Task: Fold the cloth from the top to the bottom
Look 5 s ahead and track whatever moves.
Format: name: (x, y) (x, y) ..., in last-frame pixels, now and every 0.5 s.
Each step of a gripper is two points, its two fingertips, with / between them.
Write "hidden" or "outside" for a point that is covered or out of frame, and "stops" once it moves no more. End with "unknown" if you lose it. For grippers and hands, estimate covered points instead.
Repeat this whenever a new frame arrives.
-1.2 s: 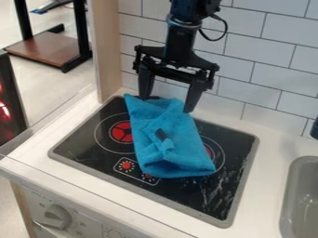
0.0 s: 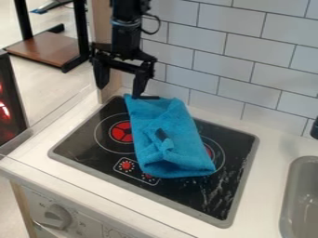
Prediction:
blue cloth: (167, 139) (167, 139) (167, 139) (167, 139) (167, 138) (165, 137) (169, 138) (175, 145) (168, 151) (165, 152) (164, 148)
black robot gripper: (101, 89)/(136, 97) (108, 93)/(137, 100) (116, 97)/(138, 103) (123, 101)/(140, 106) (129, 102)/(136, 105) (131, 96)/(135, 99) (156, 95)/(161, 97) (188, 116)/(193, 119) (169, 149)/(174, 152) (157, 160)/(163, 165) (154, 134)/(166, 154)

